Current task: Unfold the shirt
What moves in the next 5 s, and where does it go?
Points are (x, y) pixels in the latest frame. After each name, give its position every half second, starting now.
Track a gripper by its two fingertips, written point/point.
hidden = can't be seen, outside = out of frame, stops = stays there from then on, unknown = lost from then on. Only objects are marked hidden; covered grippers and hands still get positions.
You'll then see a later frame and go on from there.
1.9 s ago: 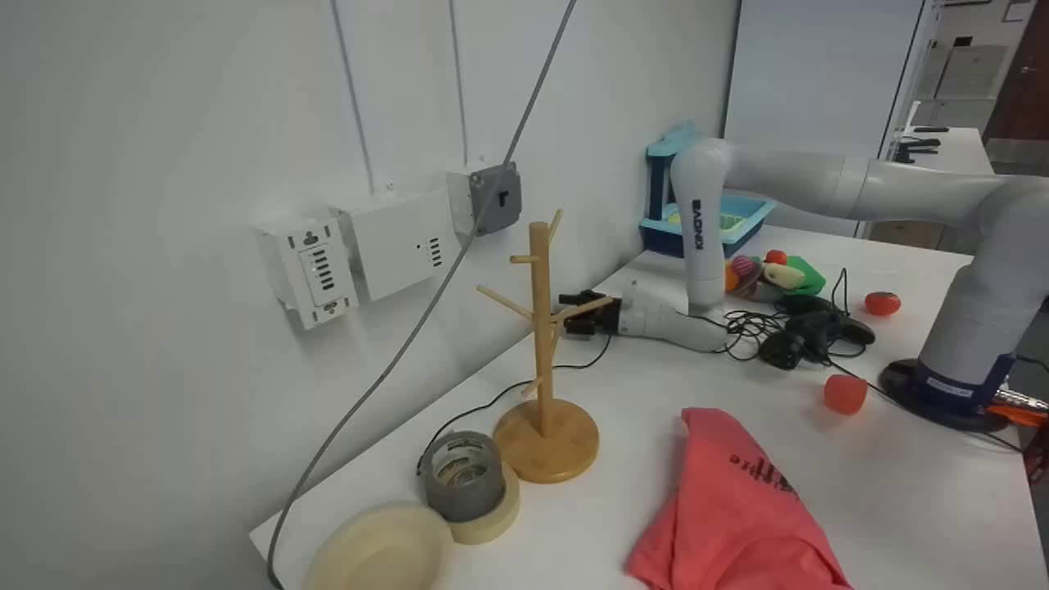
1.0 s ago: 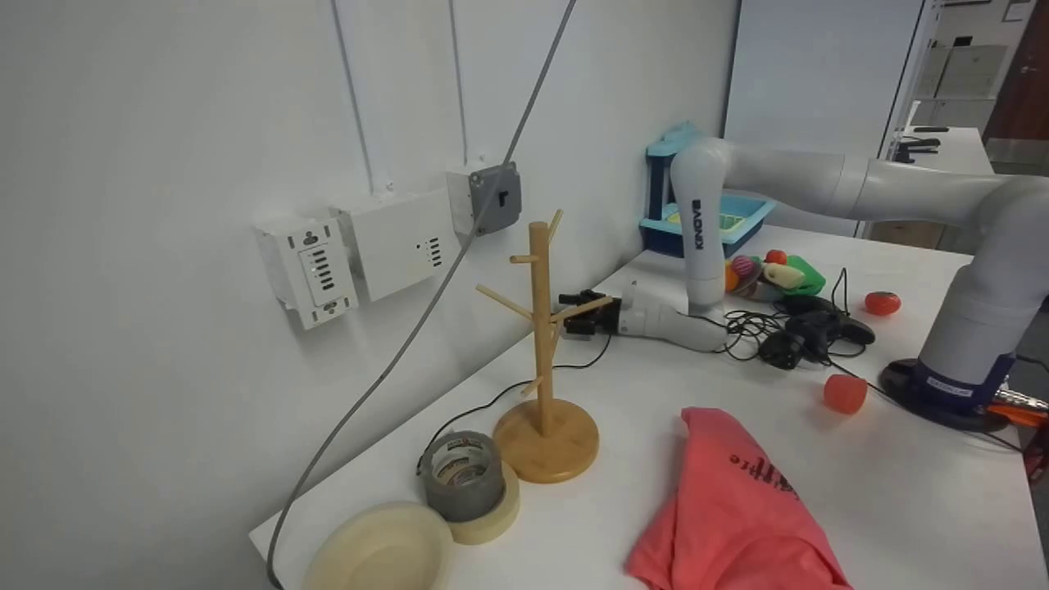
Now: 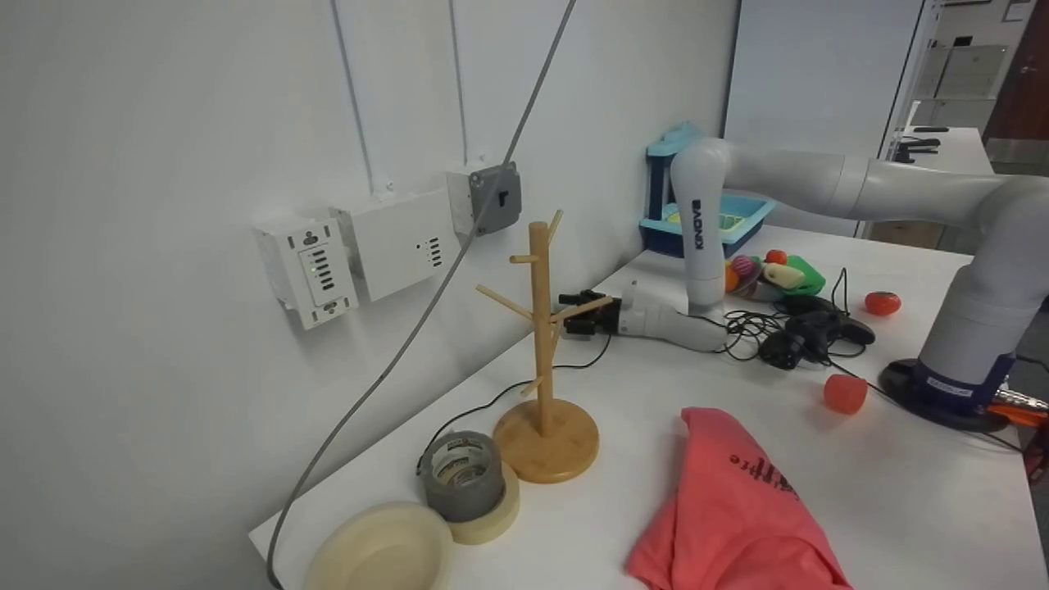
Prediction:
right gripper: outside outside (952, 414)/(1027, 378) (803, 434)/(894, 388) (795, 455)/(885, 410) (776, 481)/(864, 437) (709, 502)/(799, 468) (680, 514)/(767, 485) (674, 542)/(757, 510) (660, 555)/(742, 523) (664, 561)/(722, 538)

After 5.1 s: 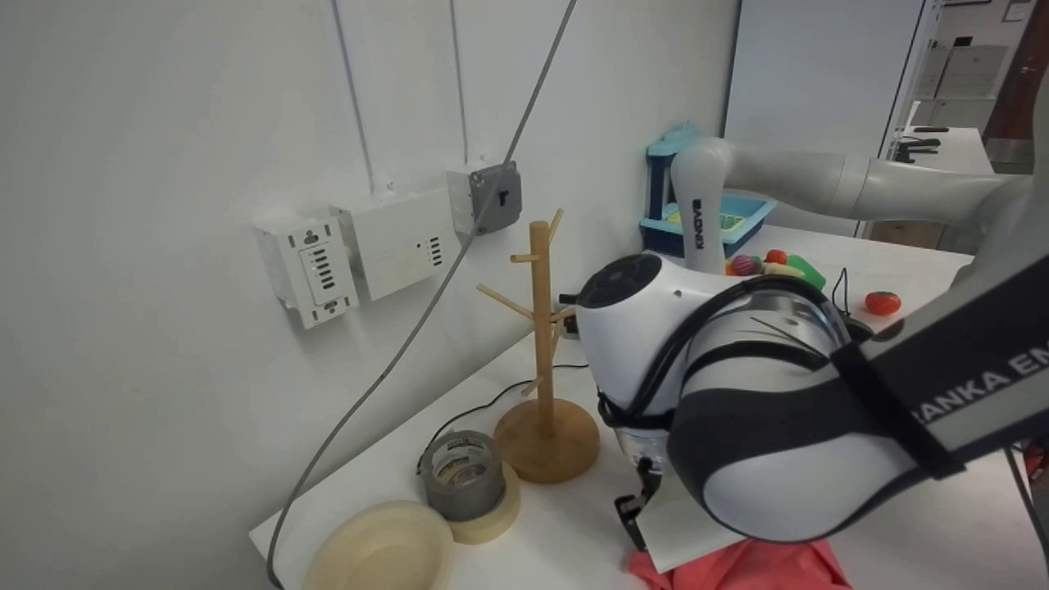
red shirt: (741, 531) (741, 531) (746, 528) (766, 526) (809, 522) (818, 527) stops
right gripper: (667, 562)/(716, 542) (686, 544)/(698, 538) (706, 523)/(716, 518) (806, 512)/(816, 509) (911, 494)/(920, 491) (945, 491)/(981, 481) (940, 473)/(1004, 461) (856, 433)/(939, 429) (789, 447)/(876, 444) (769, 489)/(849, 482) (755, 524)/(822, 515)

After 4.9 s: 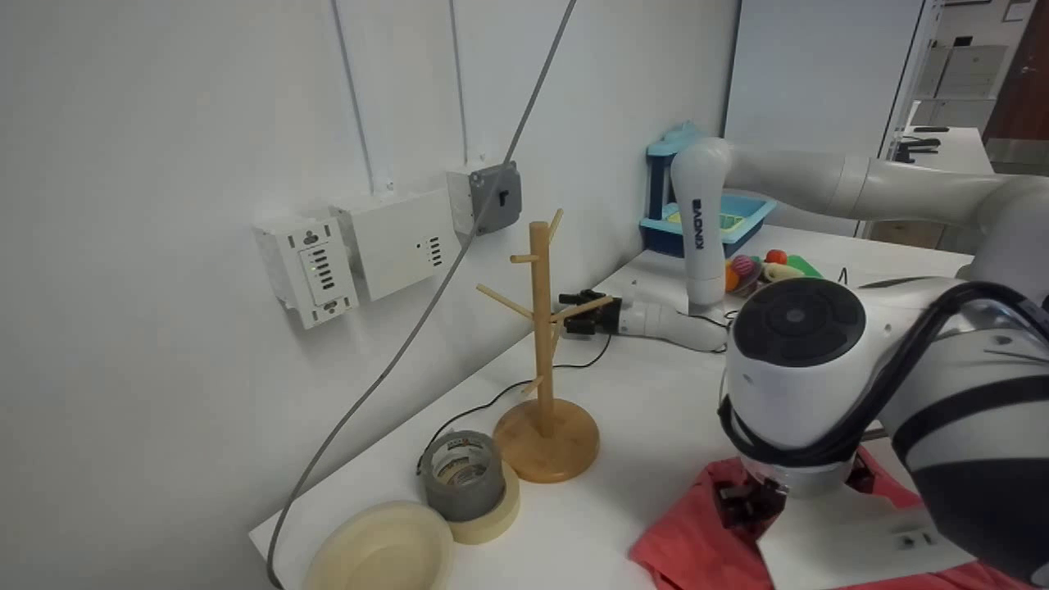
red shirt: (821, 533) (827, 533) (842, 535) (851, 535) (854, 534) stops
right gripper: (751, 524)/(826, 515) (783, 520)/(809, 515) (815, 517)/(825, 514) (849, 521)/(859, 517) (892, 529)/(902, 526) (942, 540)/(952, 537) (964, 532)/(988, 528) (935, 512)/(993, 506) (891, 503)/(965, 493) (895, 513)/(968, 502) (899, 525)/(971, 511)

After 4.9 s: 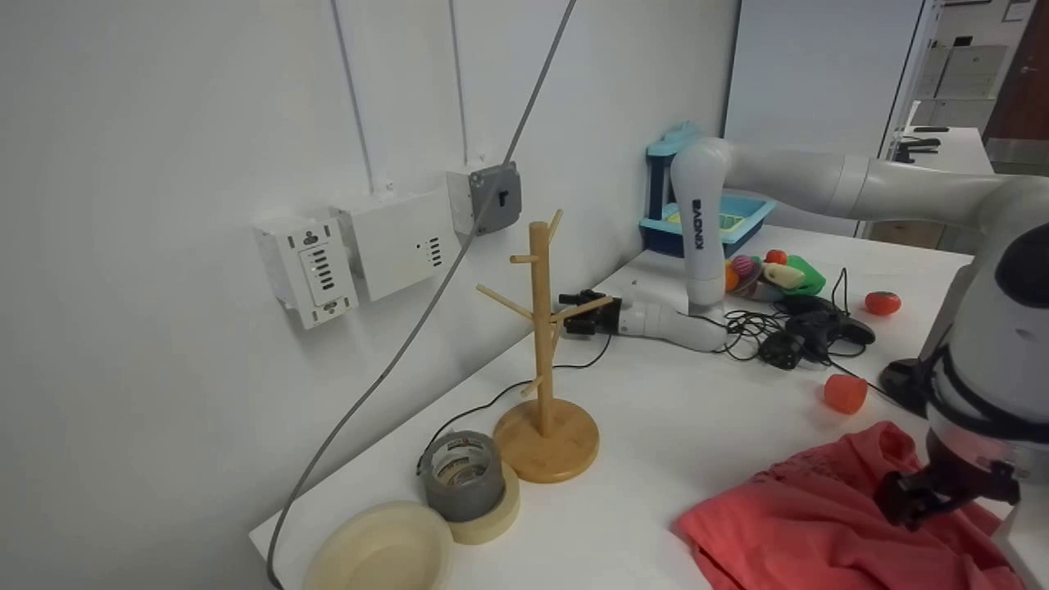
right gripper: (898, 523)/(970, 510) (900, 535)/(972, 519) (888, 496)/(948, 491) (905, 502)/(926, 499) (912, 482)/(928, 480) (918, 463)/(929, 461) (911, 453)/(948, 452) (903, 458)/(965, 459) (910, 481)/(977, 477) (926, 532)/(990, 509) (901, 549)/(959, 519)

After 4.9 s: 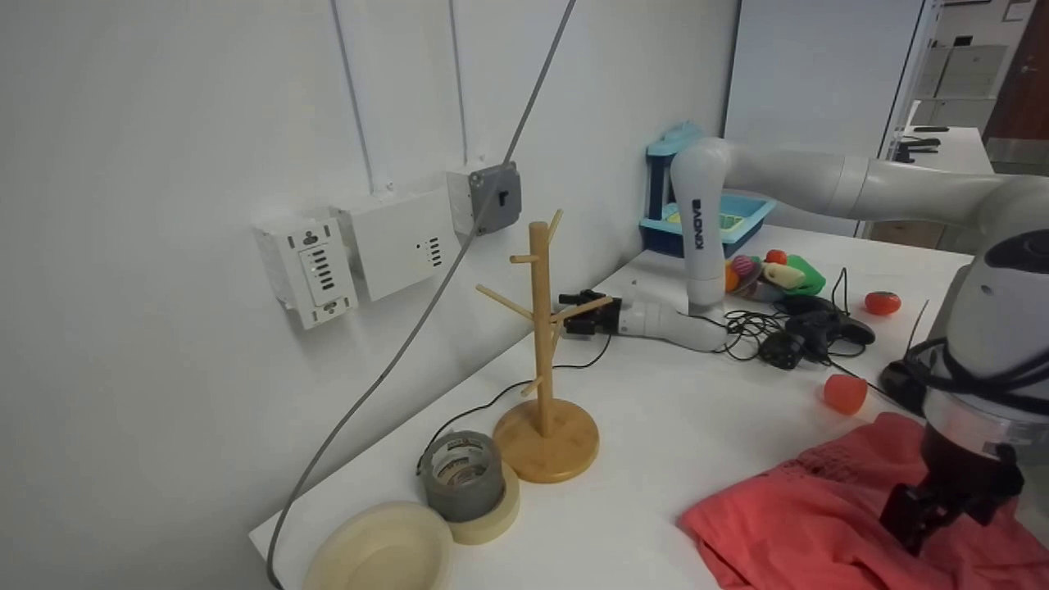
red shirt: (879, 528) (874, 529) (858, 530) (821, 535) (796, 549) (778, 551) (776, 526) (775, 511) stops
right gripper: (905, 549)/(967, 518) (875, 546)/(908, 528) (838, 544)/(850, 536) (792, 550)/(801, 545) (766, 574)/(776, 572) (748, 575)/(758, 573) (743, 531)/(753, 526) (746, 501)/(760, 486) (790, 489)/(806, 454) (845, 487)/(858, 442) (881, 488)/(891, 446)

